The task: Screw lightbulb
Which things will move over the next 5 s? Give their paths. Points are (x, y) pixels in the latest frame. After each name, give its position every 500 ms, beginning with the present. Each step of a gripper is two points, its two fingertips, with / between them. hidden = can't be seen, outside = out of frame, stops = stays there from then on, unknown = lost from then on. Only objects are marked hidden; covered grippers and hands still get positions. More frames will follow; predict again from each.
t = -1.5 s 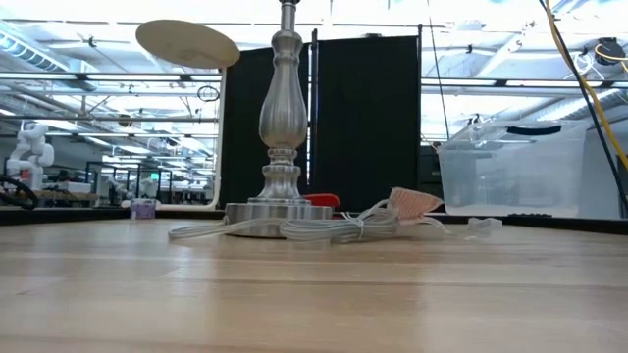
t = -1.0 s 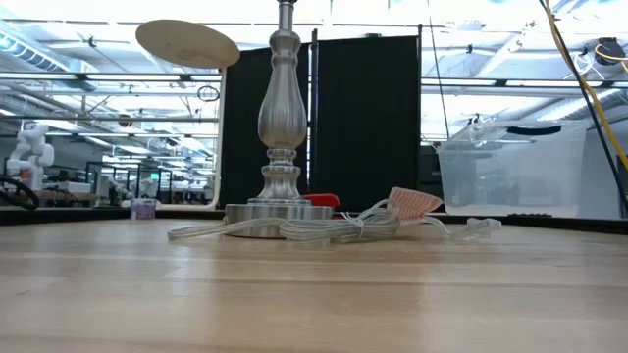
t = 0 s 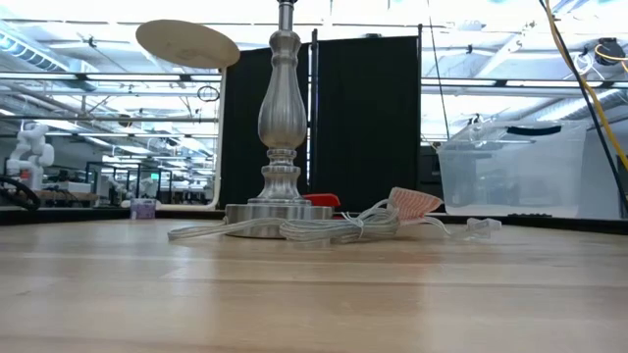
left gripper: outside outside (267, 59)/(253, 75) (292, 75)/(276, 89) (312, 84)/(300, 90) (315, 85)/(305, 89) stops

